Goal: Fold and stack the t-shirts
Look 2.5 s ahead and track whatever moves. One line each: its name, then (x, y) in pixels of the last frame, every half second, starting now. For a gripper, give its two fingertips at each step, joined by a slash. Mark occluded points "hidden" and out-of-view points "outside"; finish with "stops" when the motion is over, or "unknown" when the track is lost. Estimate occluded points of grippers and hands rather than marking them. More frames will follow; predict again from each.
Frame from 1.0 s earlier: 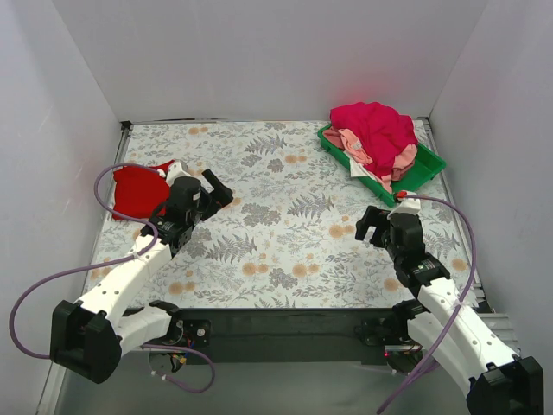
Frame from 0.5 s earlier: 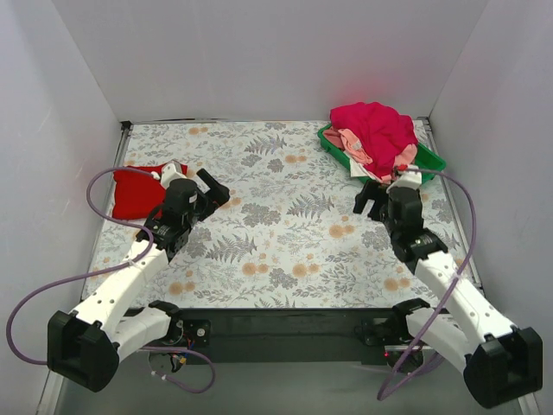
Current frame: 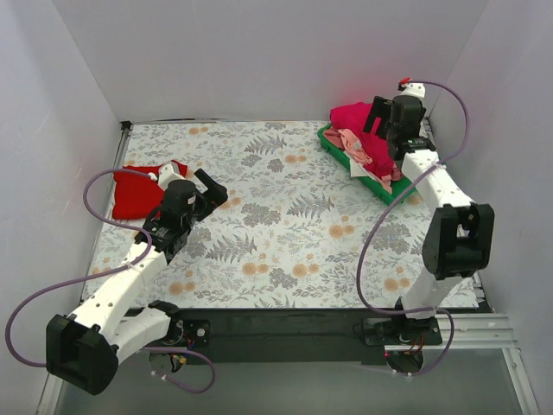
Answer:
magenta t-shirt: (377, 133) (377, 133) (375, 133) (380, 111) (364, 110) (306, 159)
robot's right gripper: (370, 121)/(398, 128) (366, 122)/(387, 125) (380, 123)/(380, 123) (395, 90)/(395, 90) (403, 19)/(403, 19) (324, 68)/(324, 68)

